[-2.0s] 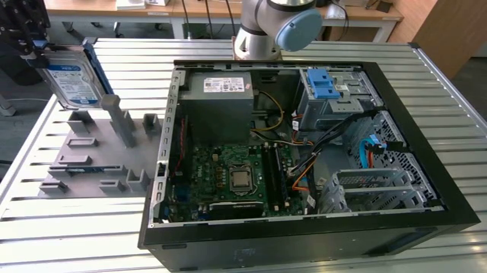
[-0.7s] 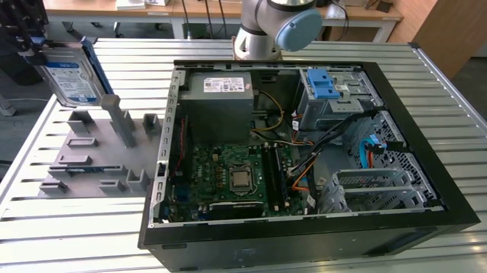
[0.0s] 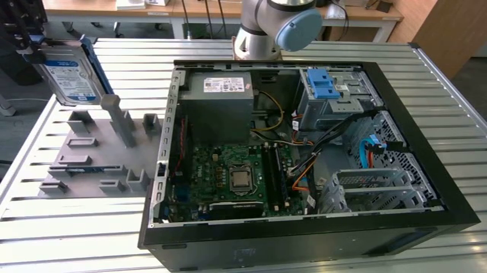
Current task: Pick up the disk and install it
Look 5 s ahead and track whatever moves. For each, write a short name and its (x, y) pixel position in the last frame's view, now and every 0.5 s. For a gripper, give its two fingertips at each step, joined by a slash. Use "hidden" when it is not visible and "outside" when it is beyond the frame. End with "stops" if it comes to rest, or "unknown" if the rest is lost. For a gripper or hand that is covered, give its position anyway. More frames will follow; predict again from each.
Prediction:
hard disk in blue caddy: (72, 72) (72, 71) (71, 70) (71, 69) (70, 68) (69, 68) (69, 66) stops
gripper: (48, 57)/(41, 66) (48, 56)/(41, 65) (47, 55)/(40, 64) (46, 54)/(39, 63) (46, 53)/(38, 62) (45, 52)/(38, 61) (44, 51)/(37, 60) (44, 50)/(37, 59) (43, 49)/(36, 58) stops

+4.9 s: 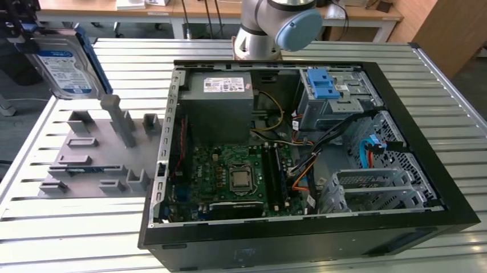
hard disk in blue caddy: (67, 64) (66, 62) (65, 61) (64, 60) (64, 59) (63, 57) (62, 56) (62, 55) (61, 54) stops
gripper: (42, 47)/(34, 56) (41, 46)/(33, 55) (40, 44)/(32, 54) (39, 43)/(32, 52) (38, 41)/(31, 51) (37, 40)/(30, 49) (36, 39)/(28, 48) (36, 37)/(28, 47) (35, 36)/(27, 46) stops

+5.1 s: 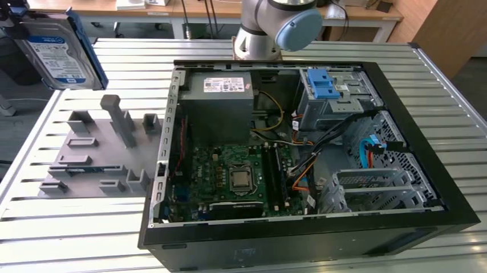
hard disk in blue caddy: (59, 52) (58, 49) (56, 45) (54, 42) (53, 39) (52, 37) (51, 35) (50, 33) (49, 31) (47, 29) (46, 26)
gripper: (32, 33)/(24, 42) (31, 31)/(23, 40) (28, 27)/(20, 36) (25, 22)/(17, 31) (24, 19)/(15, 28) (22, 16)/(13, 26) (20, 14)/(11, 23) (19, 12)/(9, 21) (17, 9)/(8, 18) (15, 6)/(6, 15) (13, 3)/(3, 12)

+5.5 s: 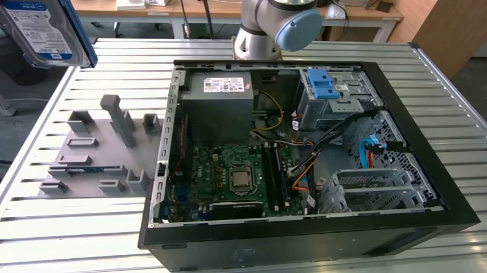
hard disk in blue caddy: (45, 24) (43, 21) (42, 18) (40, 15) (38, 12) stops
gripper: outside/(1, 9) outside outside outside outside outside stops

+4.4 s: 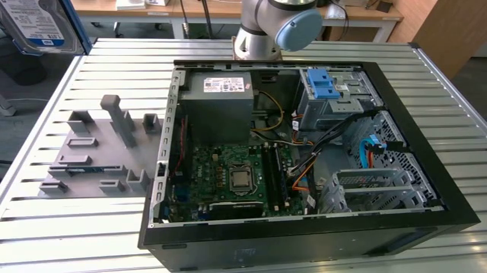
hard disk in blue caddy: (37, 8) (37, 8) (38, 8) (40, 8) (42, 8) (45, 8) (48, 8) (51, 9) stops

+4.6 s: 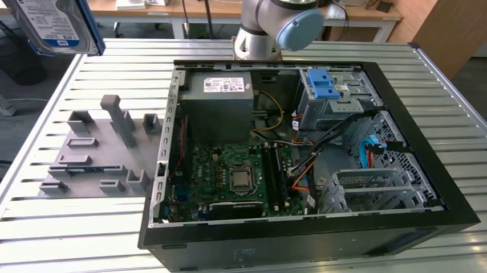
hard disk in blue caddy: (52, 9) (51, 11) (50, 13) (54, 13) (57, 13) (60, 13) (64, 13) (64, 13) (63, 15) stops

